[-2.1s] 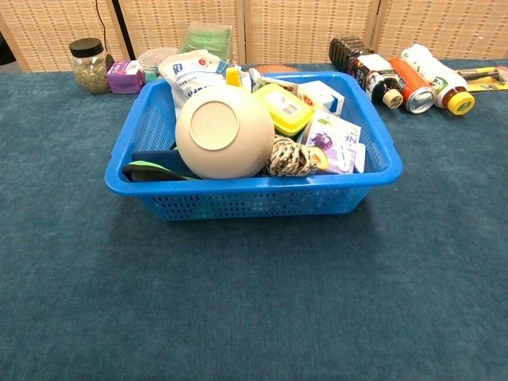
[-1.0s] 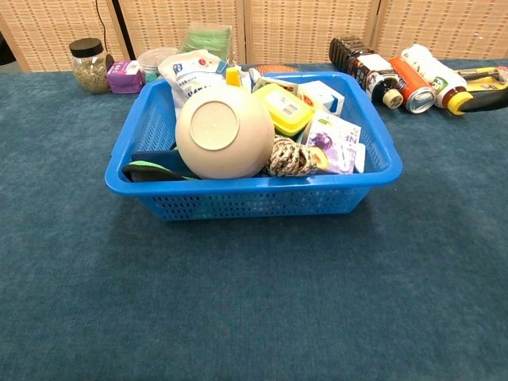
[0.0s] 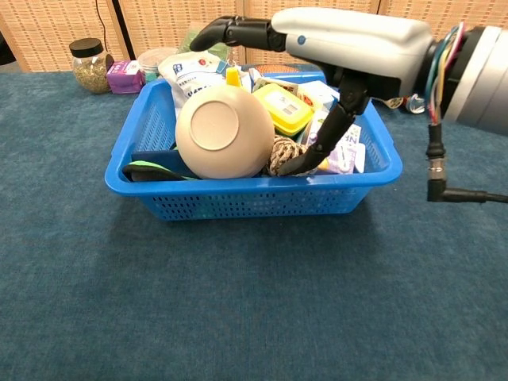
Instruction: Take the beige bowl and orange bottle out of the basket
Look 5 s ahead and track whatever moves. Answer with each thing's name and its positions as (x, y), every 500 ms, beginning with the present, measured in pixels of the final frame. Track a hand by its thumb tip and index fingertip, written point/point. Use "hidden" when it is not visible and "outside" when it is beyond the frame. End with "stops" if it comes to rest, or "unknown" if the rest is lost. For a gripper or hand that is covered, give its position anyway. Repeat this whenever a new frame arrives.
beige bowl: (225, 132) (225, 132) (225, 132) (224, 133) (223, 126) (231, 101) (284, 48) (375, 22) (450, 61) (461, 113) (460, 144)
five-fingered robot hand: (278, 172)/(190, 47) (245, 182)/(161, 69) (235, 173)/(158, 66) (233, 173)/(164, 79) (221, 166)/(172, 96) (216, 133)/(185, 79) (266, 69)/(244, 30) (359, 31)/(344, 11) (435, 69)/(427, 37) (448, 119)/(436, 86) (456, 130)/(431, 84)

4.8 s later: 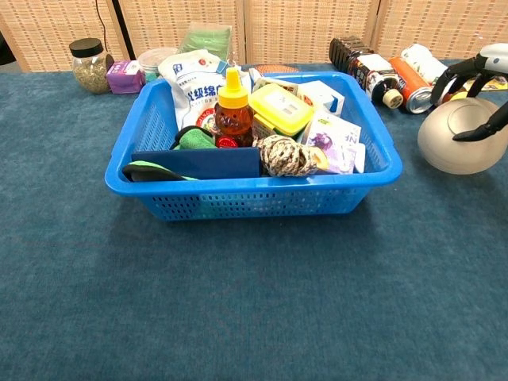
beige bowl: (464, 136) (456, 157) (453, 164) stops
orange honey bottle with yellow cap: (234, 121) (234, 121) (234, 121) (234, 121) (234, 121) (234, 121) (235, 123) (237, 120) (243, 86) (287, 0) (401, 0)
five-fingered robot hand: (452, 138)/(433, 102) (460, 119)/(426, 57) (416, 76)/(396, 3) (317, 79)/(275, 5) (256, 107)/(215, 33) (239, 118)/(209, 63) (233, 120)/(216, 81) (233, 115)/(225, 86) (244, 74)/(237, 48) (297, 0)/(287, 0) (413, 0)/(403, 0)

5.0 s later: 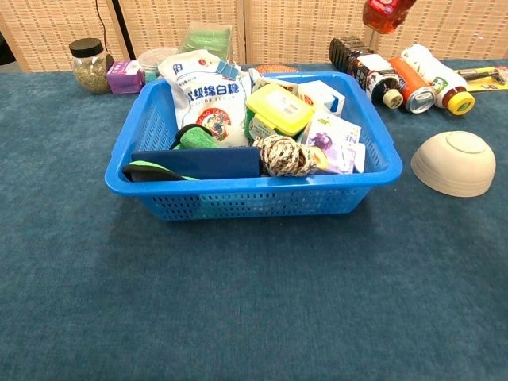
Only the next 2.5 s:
orange honey bottle with yellow cap: (401, 0) (418, 17) (404, 50) (396, 76) (388, 83) (383, 87)
five-fingered robot hand: (413, 0)/(403, 0) (426, 0)/(418, 0) (409, 35)/(403, 20) (402, 57)/(397, 34) (413, 33)/(407, 13) (419, 18)/(413, 0)

